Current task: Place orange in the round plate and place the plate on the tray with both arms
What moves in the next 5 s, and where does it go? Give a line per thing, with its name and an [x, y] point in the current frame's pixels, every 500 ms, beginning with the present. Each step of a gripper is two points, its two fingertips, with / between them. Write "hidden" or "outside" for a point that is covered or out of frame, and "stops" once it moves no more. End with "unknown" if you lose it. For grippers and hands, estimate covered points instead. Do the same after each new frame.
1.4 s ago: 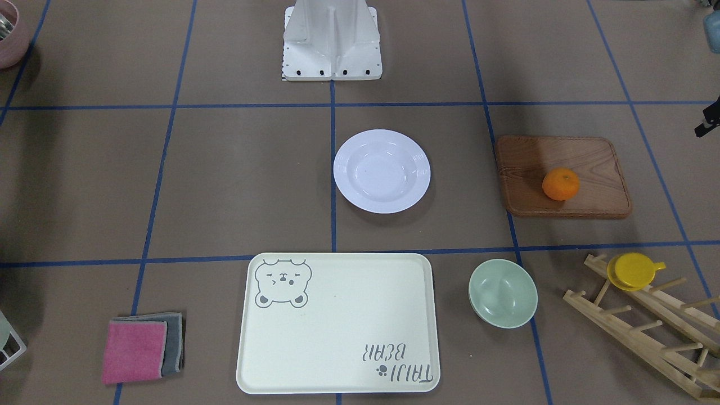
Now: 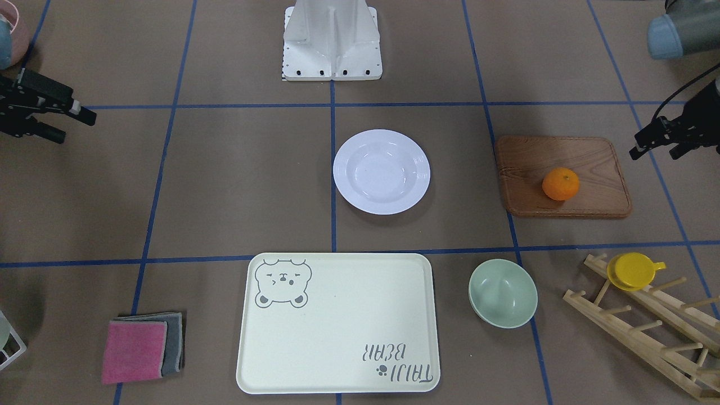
orange: [561, 185] [561, 185] [561, 185] [561, 185] [555, 186] [519, 184] [450, 179] [419, 170] [396, 165] [391, 169] [391, 169]
robot's left gripper: [672, 157]/[634, 156] [623, 165]/[587, 166] [595, 178]/[561, 181] [580, 186]/[547, 190] [568, 184]/[536, 189] [539, 189]/[511, 193] [466, 177]/[438, 183] [416, 161]/[389, 167] [411, 159]/[379, 165] [414, 158]/[380, 165] [420, 160]/[387, 166]
robot's right gripper: [92, 121]/[63, 139] [229, 120]/[206, 137] [257, 112]/[236, 130] [263, 111]/[241, 129] [265, 111]/[243, 129] [297, 114]/[276, 135] [316, 129]/[301, 151] [330, 138]/[313, 158] [337, 140]/[318, 158] [346, 140]/[326, 157] [352, 146]/[332, 161]

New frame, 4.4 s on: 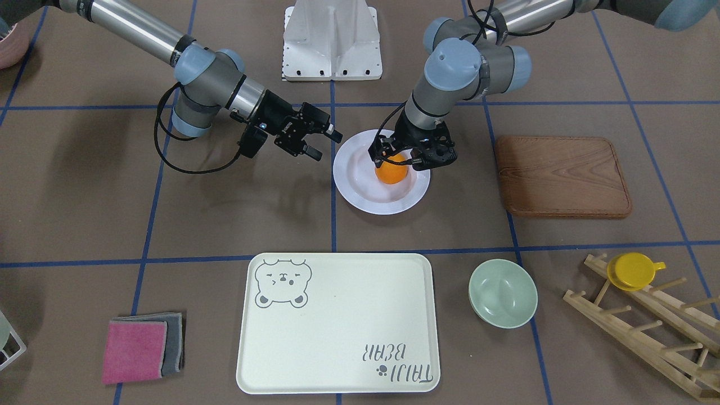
orange: [391, 169] [391, 169] [394, 169] [404, 169] [414, 185] [424, 204] [407, 257] [372, 324] [360, 322] stops
white round plate: [381, 171] [381, 171] [384, 171] [393, 171] [399, 185] [406, 202] [389, 249] [359, 308] [349, 307] stops
robot's left gripper: [413, 158]/[379, 165] [420, 160]/[386, 166] [424, 160]/[390, 167] [433, 163]/[398, 168] [482, 163]/[446, 163] [542, 164]/[505, 160] [597, 174]/[558, 167] [606, 179]/[566, 172] [607, 180]/[567, 173] [608, 180]/[568, 173] [620, 181]/[579, 174]
robot's right gripper: [345, 140]/[325, 157] [351, 145]/[331, 161] [359, 147]/[339, 163] [366, 148]/[351, 159] [366, 150]/[365, 151] [371, 156]/[370, 157] [354, 225]/[353, 225] [332, 265]/[332, 265] [328, 264]/[327, 264] [326, 236]/[308, 234] [254, 203]/[218, 212]

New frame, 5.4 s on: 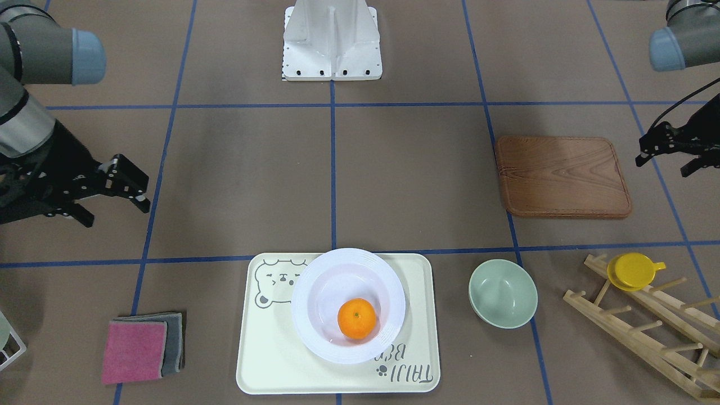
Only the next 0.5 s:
robot's left gripper: [678, 174]/[636, 165] outside/[682, 153]
robot's right gripper: [150, 208]/[99, 222] outside

